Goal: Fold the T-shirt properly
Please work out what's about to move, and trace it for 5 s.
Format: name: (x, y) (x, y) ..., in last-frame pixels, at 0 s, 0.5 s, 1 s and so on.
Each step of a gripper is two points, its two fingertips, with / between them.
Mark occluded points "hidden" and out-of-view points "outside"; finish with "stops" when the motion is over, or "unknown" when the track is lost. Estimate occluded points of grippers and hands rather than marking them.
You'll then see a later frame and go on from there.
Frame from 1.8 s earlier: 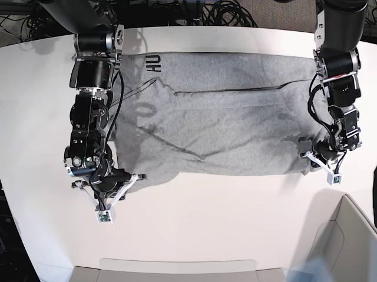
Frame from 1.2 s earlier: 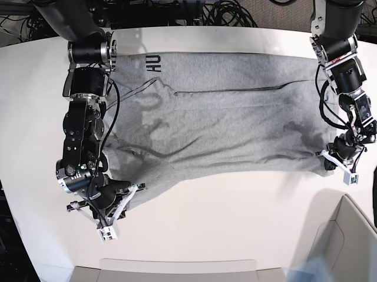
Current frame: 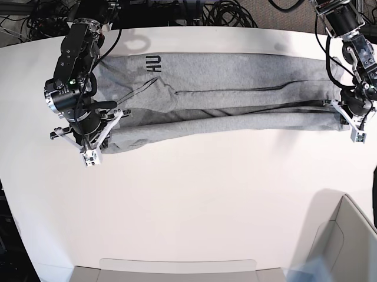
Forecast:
grey T-shirt with black lettering: (213, 94) (207, 92) (203, 91) (201, 91) (201, 91) (201, 91) (201, 91) (201, 91) (213, 91) (218, 91) (207, 92)
robot's left gripper: (338, 120)/(337, 120) (338, 109)/(337, 109) (334, 96)/(333, 96) (330, 88)/(329, 88) (334, 81)/(327, 79) (342, 89)/(334, 87) (327, 87)/(321, 86) (313, 81)/(311, 81) (341, 84)/(339, 84) (357, 101)/(355, 101) (308, 96)/(306, 95)
robot's right gripper: (101, 146)/(100, 147) (79, 125)/(78, 125) (76, 102)/(76, 102) (83, 78)/(82, 79) (88, 74)/(77, 78) (92, 78)/(79, 83) (88, 78)/(76, 83) (88, 78)/(75, 83) (88, 88)/(75, 93) (93, 94)/(80, 99) (94, 101)/(81, 105)

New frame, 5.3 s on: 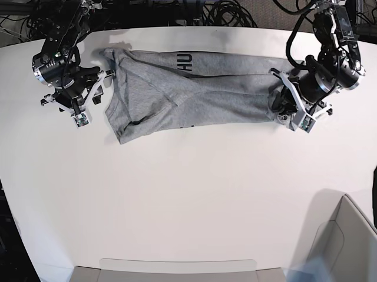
robot's left gripper: (278, 102)/(276, 101) (239, 86)/(237, 84) (222, 77)/(221, 75) (219, 76)/(214, 70) (222, 103)/(214, 93) (240, 94)/(231, 88) (291, 174)/(279, 174) (319, 231)/(304, 231) (306, 252)/(290, 251) (290, 233)/(269, 224) (261, 112)/(244, 106)
robot's right gripper: (94, 101)/(81, 105) (95, 100)/(82, 105) (96, 101)/(83, 105) (97, 100)/(84, 105) (97, 102)/(84, 107) (94, 102)/(81, 107) (102, 106)/(89, 111) (99, 105)/(87, 111) (99, 108)/(87, 114) (100, 105)/(88, 111) (100, 110)/(87, 115)

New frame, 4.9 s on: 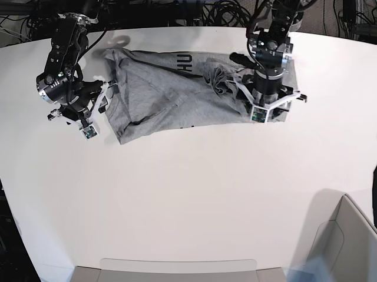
robot's left gripper: (268, 116)/(250, 110) (245, 93)/(227, 89) (246, 90)/(228, 86) (239, 86)/(221, 83) (233, 80)/(232, 80) (197, 53)/(196, 52) (200, 49)/(192, 46) (199, 70)/(190, 67) (205, 84)/(190, 81) (234, 103)/(219, 103) (241, 85)/(226, 86)
robot's right gripper: (99, 109)/(87, 114) (101, 111)/(89, 117) (104, 111)/(93, 117) (105, 111)/(93, 117) (105, 110)/(93, 116) (105, 111)/(94, 117) (106, 111)/(94, 117) (114, 108)/(103, 114) stops

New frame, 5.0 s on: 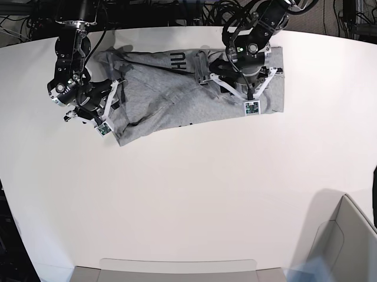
grey T-shirt with black lettering: (187, 89) (187, 89) (187, 89) (187, 89) (187, 89) (187, 89) (189, 91) (195, 97) stops
robot's left gripper: (241, 86)/(227, 87) (236, 96)/(230, 95) (241, 95)/(226, 95) (243, 86)/(234, 85) (239, 100)/(233, 99) (229, 104)/(223, 103) (243, 80)/(237, 80) (248, 102)/(242, 102) (242, 118)/(230, 119) (254, 108)/(242, 108) (254, 105)/(242, 104)
robot's right gripper: (113, 107)/(101, 114) (113, 105)/(101, 112) (113, 102)/(102, 108) (113, 104)/(102, 110) (114, 103)/(102, 109) (114, 103)/(103, 109) (116, 106)/(104, 112) (97, 116)/(85, 119) (114, 92)/(99, 98) (119, 97)/(105, 99) (143, 96)/(133, 96)

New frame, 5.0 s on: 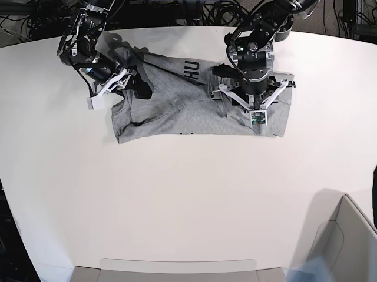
grey T-shirt with black lettering: (196, 99) (197, 99) (180, 105) (155, 114) (161, 117) (167, 119) (178, 119) (198, 119) (204, 117) (208, 114) (208, 112)
robot's left gripper: (254, 105)/(242, 104) (253, 105)/(241, 105) (254, 105)/(242, 104) (280, 105)/(268, 107) (295, 95)/(284, 97) (296, 96)/(285, 98) (296, 93)/(285, 96) (296, 93)/(284, 96) (295, 88)/(283, 91) (296, 88)/(285, 91) (301, 89)/(290, 92)
robot's right gripper: (143, 96)/(133, 96) (151, 107)/(145, 106) (133, 108)/(132, 108) (75, 126)/(73, 126) (131, 152)/(129, 152) (165, 133)/(164, 133) (180, 132)/(179, 133) (227, 124)/(218, 130) (232, 109)/(225, 117) (243, 118)/(235, 127) (241, 101)/(234, 113)

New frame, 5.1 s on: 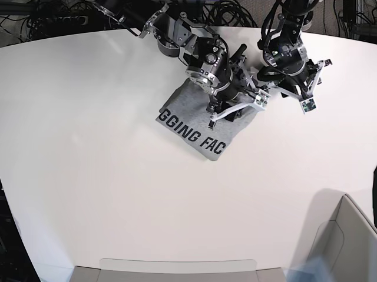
grey T-shirt with black lettering: (208, 112) (210, 109) (212, 107) (214, 106) (216, 106) (221, 107) (230, 110) (235, 115) (240, 120) (244, 125) (243, 130)
robot's left gripper: (301, 89)/(290, 92) (308, 85)/(298, 88) (327, 105)/(318, 110) (261, 105)/(255, 106) (237, 95)/(231, 94) (245, 86)/(240, 84) (258, 106)/(251, 106) (216, 70)/(210, 68) (229, 75)/(224, 73) (273, 124)/(268, 124) (298, 143)/(292, 144)
robot's right gripper: (240, 103)/(232, 117) (258, 95)/(251, 111) (226, 145)/(211, 157) (176, 124)/(176, 125) (176, 119)/(176, 119) (176, 118)/(176, 118) (185, 140)/(185, 140) (194, 162)/(194, 162) (189, 137)/(189, 137) (200, 96)/(200, 96) (167, 142)/(167, 142)

